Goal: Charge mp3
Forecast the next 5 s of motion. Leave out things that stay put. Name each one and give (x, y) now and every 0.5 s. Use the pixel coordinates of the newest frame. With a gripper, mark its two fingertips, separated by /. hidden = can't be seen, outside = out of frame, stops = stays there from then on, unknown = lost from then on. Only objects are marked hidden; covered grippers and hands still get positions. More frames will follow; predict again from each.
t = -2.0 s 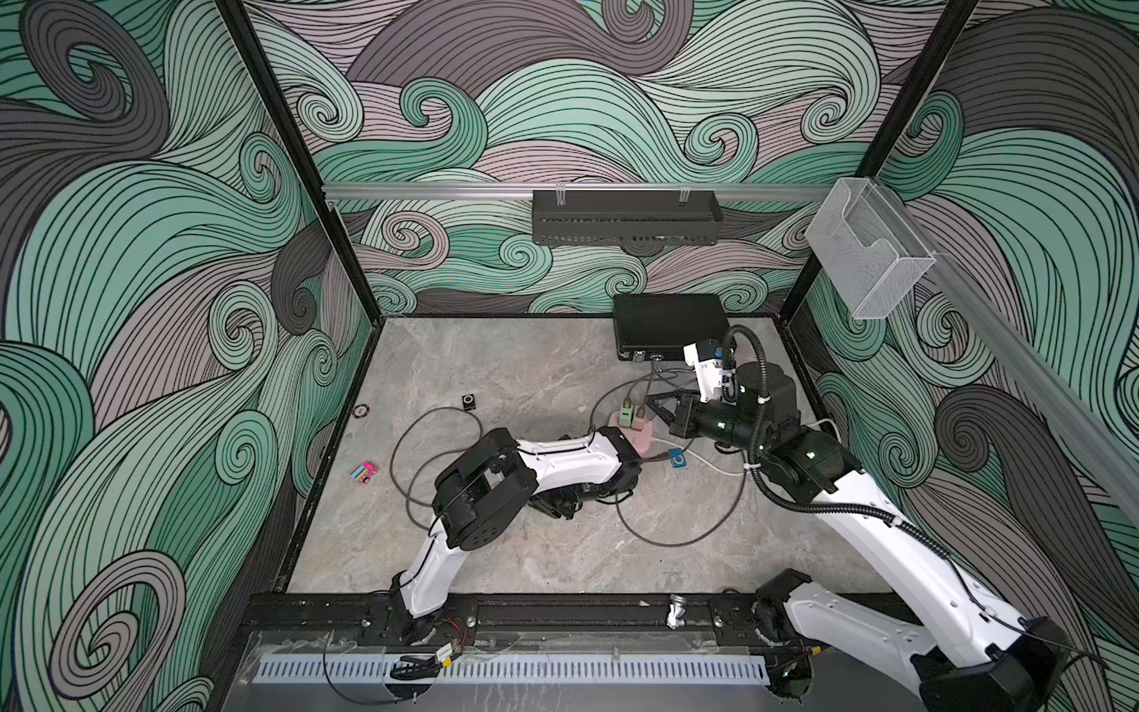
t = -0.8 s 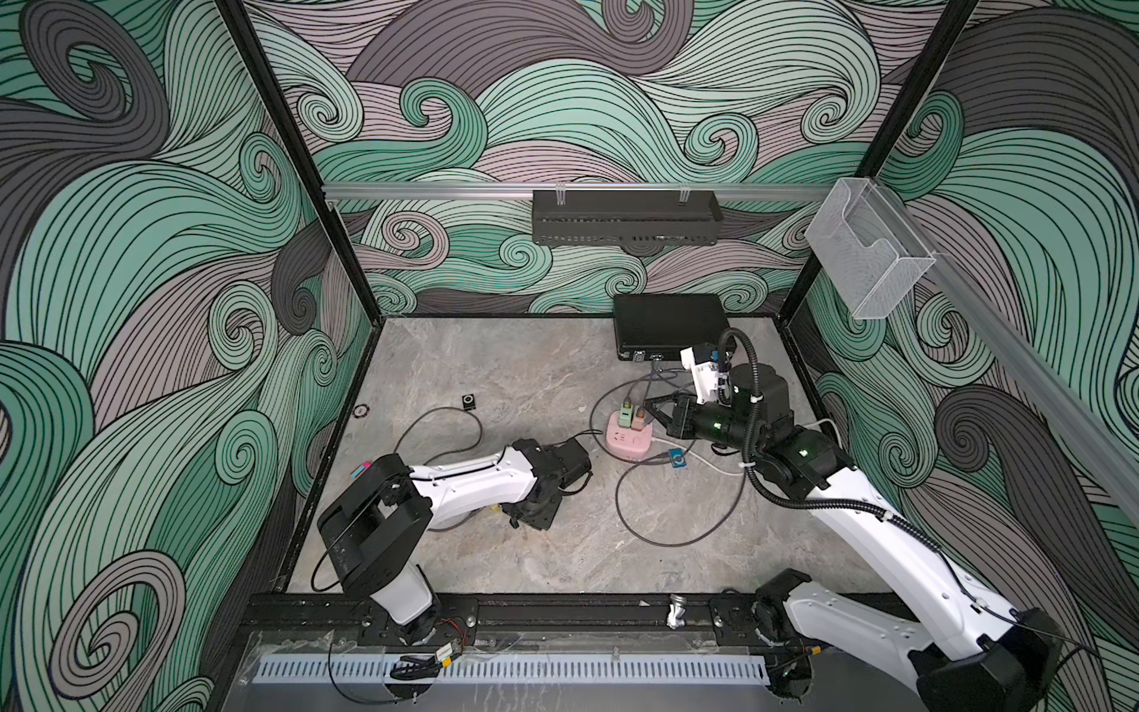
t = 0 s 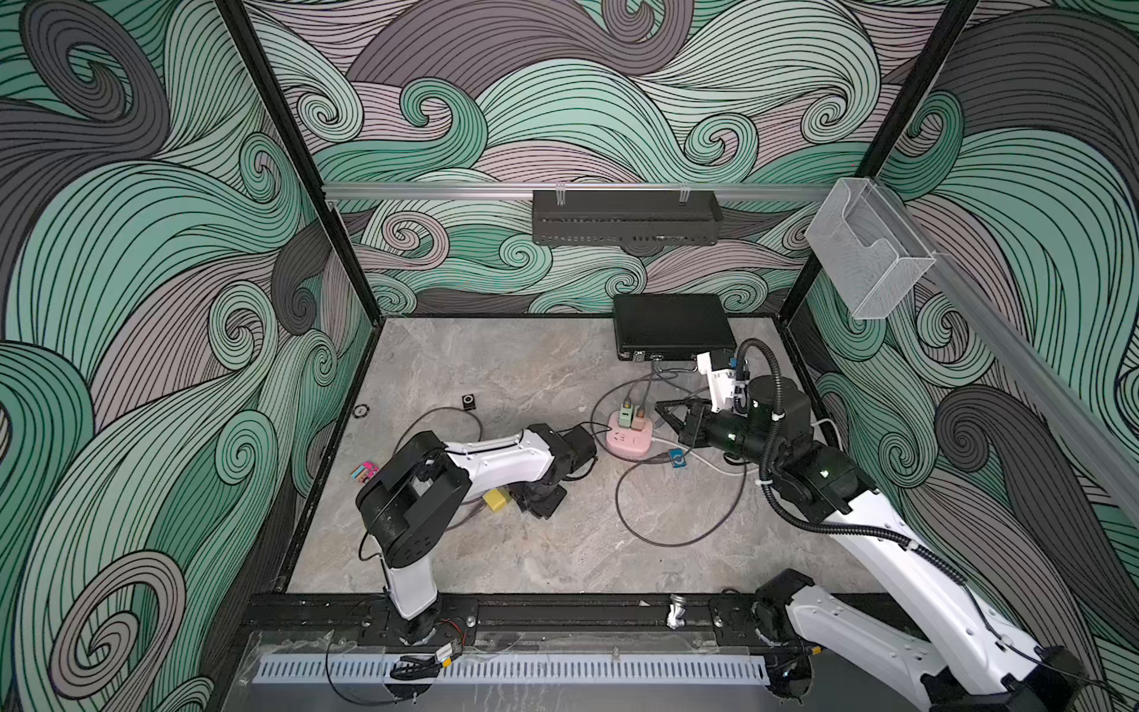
small black mp3 player: (468, 402) (468, 402) hidden (468, 402) (468, 402) (468, 402) (468, 402) (468, 402) (469, 402) (476, 404) (500, 399)
robot's left gripper: (523, 501)/(535, 511) (554, 502)/(569, 506) (491, 424)/(506, 419) (470, 398)/(485, 393) (464, 387)/(480, 383) (459, 395)/(476, 392) (459, 406)/(476, 404) (462, 401)/(476, 400) (464, 402)/(477, 401) (468, 403)/(477, 401) (496, 392)/(505, 388)
robot's right gripper: (657, 406)/(658, 406) (655, 407)/(656, 407) (639, 390)/(641, 390) (618, 368)/(619, 368) (607, 362)/(609, 363) (609, 359)/(611, 360) (607, 360)/(608, 361) stops

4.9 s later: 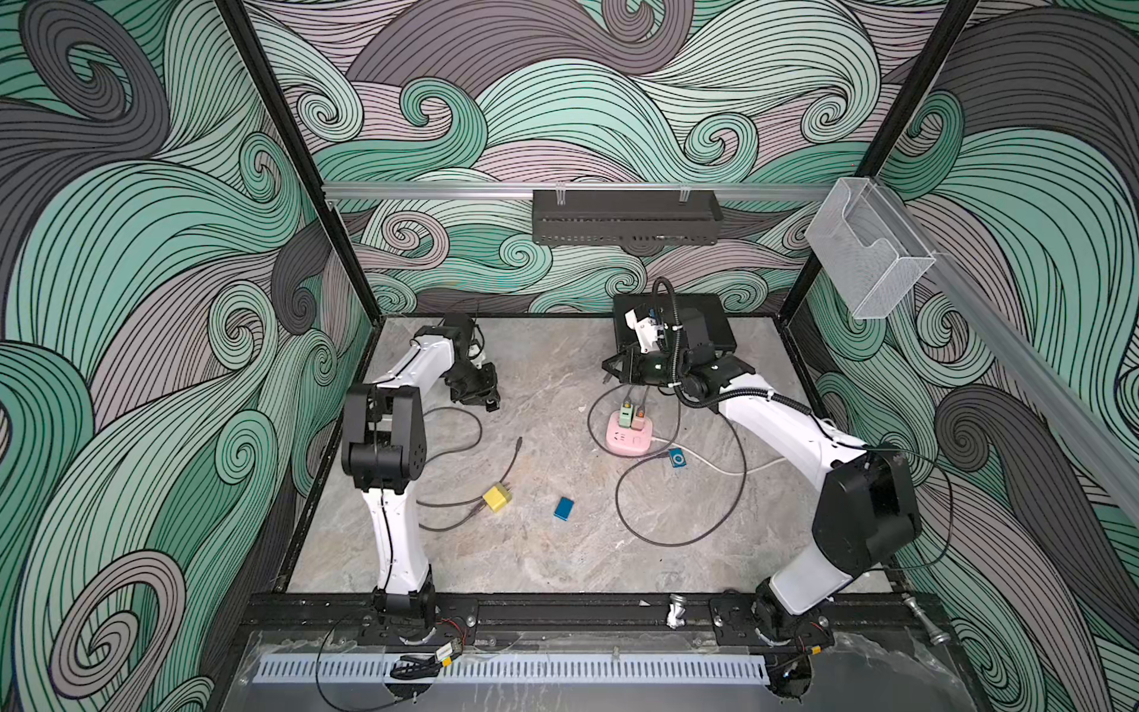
small black mp3 player: (491, 402) (536, 384) (552, 365) (553, 355) (553, 348) (556, 348) (559, 349) (561, 351) (559, 350) (554, 347) (551, 343)
robot's left gripper: (490, 403)/(498, 400) (533, 379)/(541, 376) (547, 357)/(554, 354) (548, 348)/(555, 345) (551, 343)/(558, 339) stops
robot's right gripper: (603, 365)/(604, 365) (574, 371)/(575, 370) (573, 355)/(574, 354) (576, 335)/(577, 334) (562, 342)/(564, 341) (569, 337)/(571, 336) (569, 336)/(571, 335) (572, 335)/(573, 334) (569, 337)/(571, 336) stops

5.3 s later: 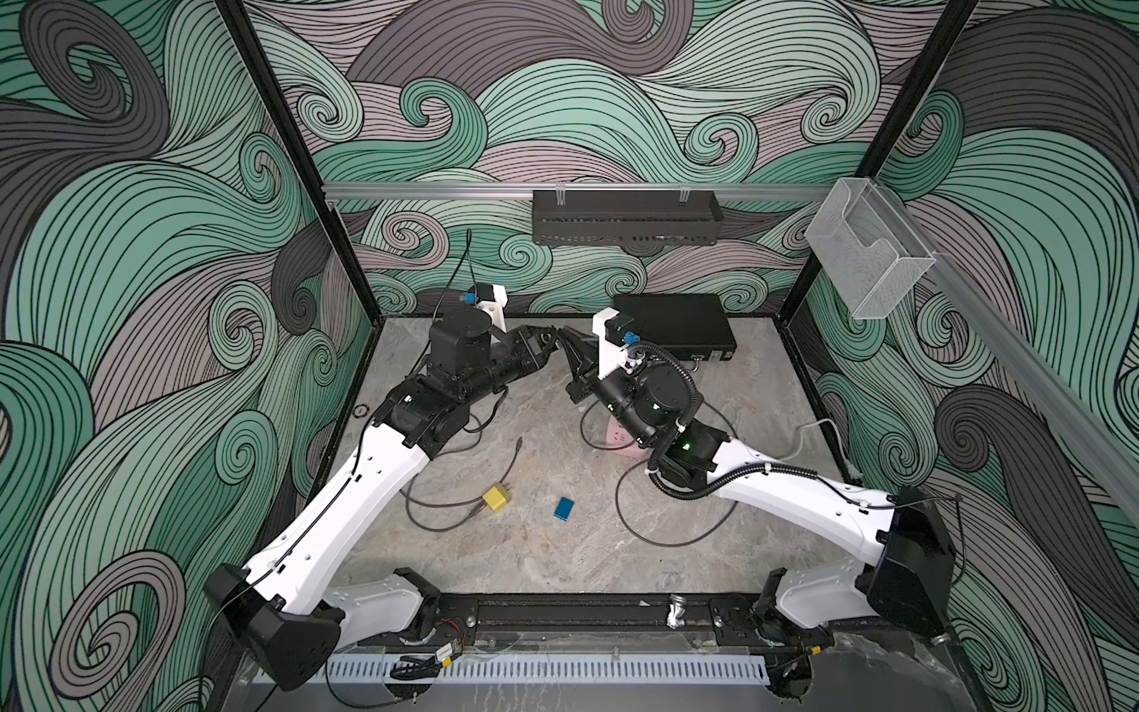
grey charging cable: (612, 392) (612, 390) (612, 385) (612, 383) (612, 383) (612, 383) (613, 384) (613, 393) (605, 396) (572, 379) (544, 368)
robot's left gripper: (548, 338)/(557, 333) (548, 335)/(557, 330) (551, 329)/(560, 324) (557, 324)/(567, 319) (561, 327)/(570, 322) (561, 325)/(570, 320) (561, 327)/(570, 323) (553, 348)/(564, 345) (534, 336)/(544, 332) (456, 309)/(466, 304) (434, 286)/(443, 281)
robot's right gripper: (558, 333)/(560, 332) (558, 331)/(559, 330) (559, 325)/(561, 324) (560, 318)/(561, 317) (568, 320)/(569, 319) (569, 318)/(570, 317) (563, 323)/(579, 314) (560, 357)/(583, 341) (571, 397)/(589, 389) (594, 372)/(608, 367) (607, 326)/(622, 331)

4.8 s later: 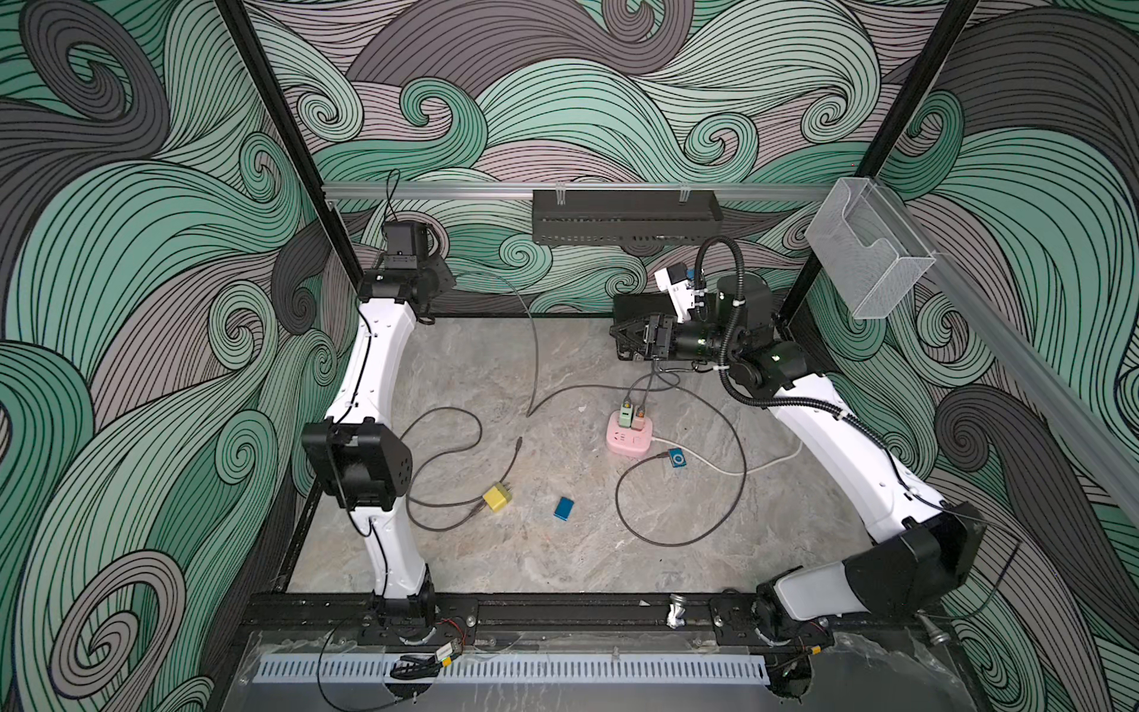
grey charging cable: (541, 365) (548, 374) (556, 383) (560, 388) stops
robot's left gripper: (430, 281)/(440, 276) (450, 330)/(458, 326) (450, 359)/(459, 355) (451, 371)/(471, 362) (491, 454)/(520, 455) (473, 509)/(505, 514) (488, 493)/(513, 501) (491, 505)/(520, 513) (484, 505)/(516, 516) (493, 518)/(519, 527) (505, 500)/(528, 504)
robot's right gripper: (611, 331)/(626, 333) (602, 332)/(617, 339) (599, 335)/(613, 342) (602, 342)/(616, 348) (588, 381)/(605, 385) (593, 408)/(612, 410) (598, 417)/(617, 419) (602, 420)/(622, 421) stops

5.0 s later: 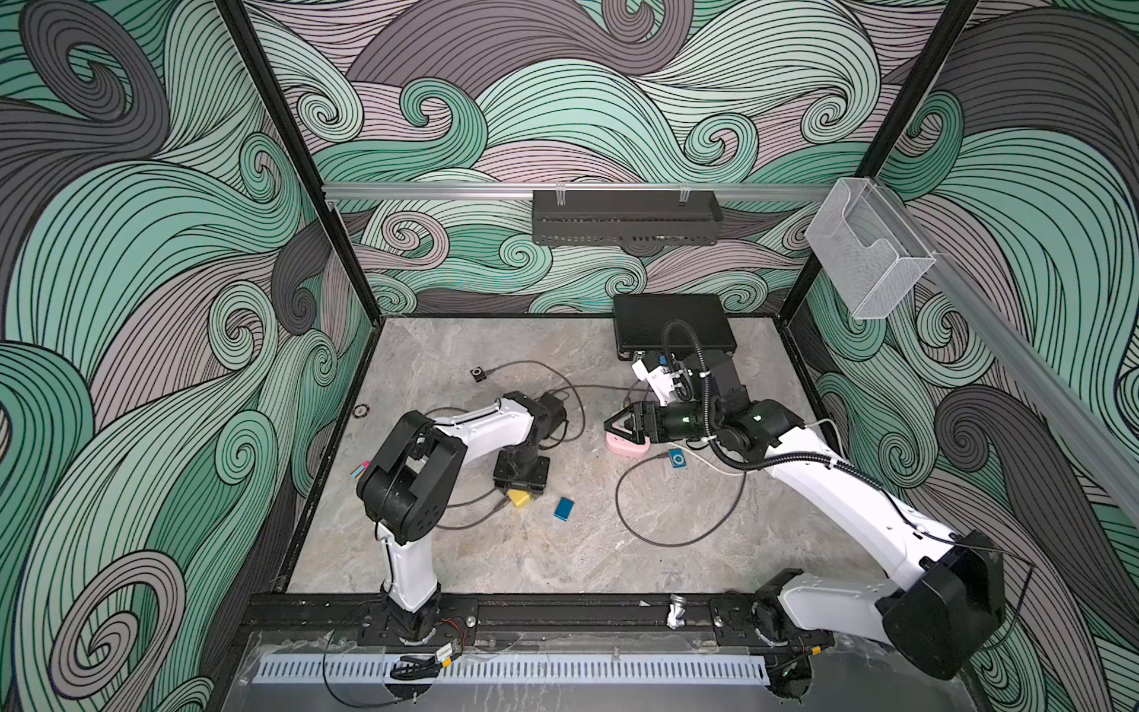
yellow charger plug: (518, 495) (541, 413) (554, 388) (555, 384) (551, 388) (548, 396) (548, 415) (550, 420) (550, 421) (545, 392) (553, 348)
yellow charger's dark cable: (457, 470) (470, 447) (486, 442) (492, 443) (493, 443) (501, 452) (503, 460) (504, 461) (504, 462) (508, 452) (540, 419)
grey charging cable: (562, 393) (562, 393) (562, 393) (562, 396) (562, 397) (562, 409) (564, 416) (564, 418) (563, 418) (562, 412) (566, 393)
robot's left gripper: (508, 494)/(532, 497) (534, 415)/(554, 404) (549, 389)/(565, 373) (547, 391)/(562, 374) (540, 394)/(558, 374) (532, 385)/(554, 373) (538, 405)/(558, 395) (543, 414)/(561, 404) (550, 418)/(561, 411) (532, 390)/(544, 381) (545, 347)/(552, 335)
robot's right gripper: (605, 426)/(624, 425) (602, 444)/(619, 441) (559, 415)/(581, 400) (545, 382)/(564, 371) (542, 384)/(550, 378) (545, 395)/(550, 385) (544, 415)/(548, 405) (545, 417)/(550, 406) (547, 422)/(551, 410) (591, 411)/(609, 390) (564, 451)/(576, 434)

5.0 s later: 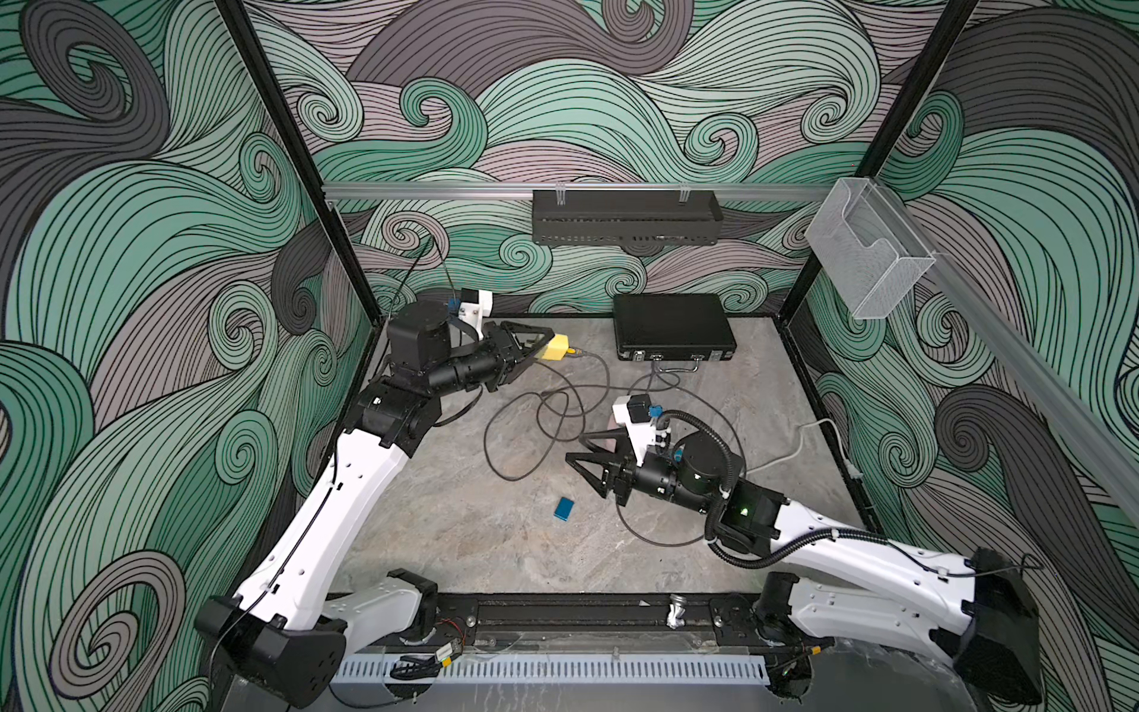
yellow charger plug: (553, 347) (545, 363) (543, 365) (551, 370) (557, 370) (574, 414) (583, 420) (578, 408) (571, 408) (569, 406) (554, 407)
yellow charger's dark cable: (539, 418) (552, 422) (583, 432) (586, 438) (594, 461) (594, 474) stops
robot's left gripper: (545, 347)/(552, 336) (535, 362)/(539, 350) (534, 367)/(538, 354) (540, 372)/(544, 360) (545, 372)/(549, 360) (552, 373)/(557, 359) (546, 422)/(556, 399) (539, 426)/(539, 401) (565, 407)/(562, 379) (589, 400)/(583, 371) (571, 392)/(566, 377)
robot's right gripper: (567, 455)/(578, 438) (550, 397)/(565, 376) (544, 384)/(554, 358) (542, 381)/(549, 359) (545, 381)/(553, 360) (562, 394)/(569, 371) (561, 386)/(571, 365) (552, 366)/(562, 348) (547, 368)/(557, 350) (543, 367)/(554, 346) (538, 376)/(549, 354)

